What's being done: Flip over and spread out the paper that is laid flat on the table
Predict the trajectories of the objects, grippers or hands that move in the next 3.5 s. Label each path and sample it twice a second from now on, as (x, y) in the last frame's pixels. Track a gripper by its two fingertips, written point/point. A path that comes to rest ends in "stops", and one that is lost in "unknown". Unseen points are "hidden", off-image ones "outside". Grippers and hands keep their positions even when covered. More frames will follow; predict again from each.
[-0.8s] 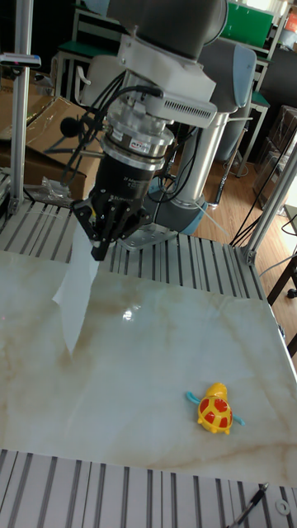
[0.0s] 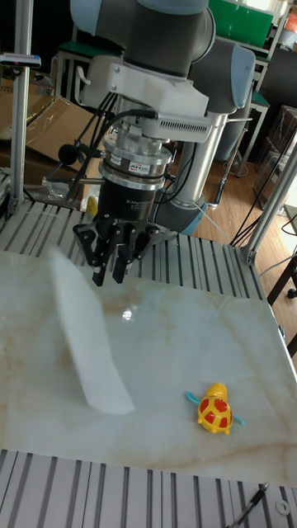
white paper sheet: (88, 341) (125, 389) (147, 418) stops
black two-finger gripper: (98, 284)/(118, 281) (90, 284)/(125, 278) (88, 280)/(126, 274) (96, 271)/(118, 268) (105, 263)/(110, 263) (103, 256)/(109, 256) (102, 250)/(107, 250) (100, 245)/(106, 245)

